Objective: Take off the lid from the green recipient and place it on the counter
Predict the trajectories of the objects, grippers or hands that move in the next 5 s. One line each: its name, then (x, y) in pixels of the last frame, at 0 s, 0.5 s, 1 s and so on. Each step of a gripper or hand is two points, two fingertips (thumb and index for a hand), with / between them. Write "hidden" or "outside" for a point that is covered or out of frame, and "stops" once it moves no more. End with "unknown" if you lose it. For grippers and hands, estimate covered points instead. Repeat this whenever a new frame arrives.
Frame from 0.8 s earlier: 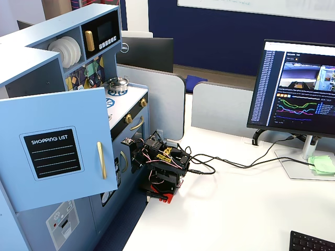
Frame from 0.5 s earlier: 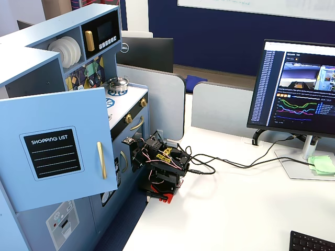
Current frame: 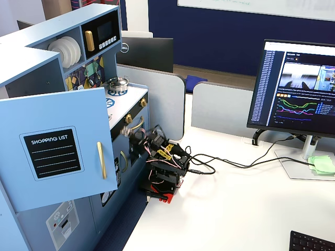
green lid: hidden hidden hidden hidden hidden hidden hidden (106, 87) (109, 98) (111, 105) (111, 106)
black robot gripper: (131, 162)/(133, 159) (104, 113)/(111, 104) (96, 110)/(103, 101) (94, 109)/(100, 101) (94, 109)/(99, 103) (95, 103)/(98, 99) (100, 91)/(104, 88) (111, 92)/(115, 89) (113, 102)/(118, 100) (113, 108)/(121, 105) (112, 109)/(122, 104)
human hand: outside outside outside outside outside (333, 230)/(321, 193) outside outside (331, 214)/(322, 199) (328, 224)/(318, 205) (330, 220)/(327, 202)

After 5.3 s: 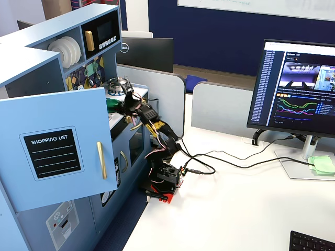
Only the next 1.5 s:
black robot gripper: (113, 109)/(122, 104) (124, 156)/(131, 153) (131, 171)/(134, 168) (132, 173)/(134, 171)

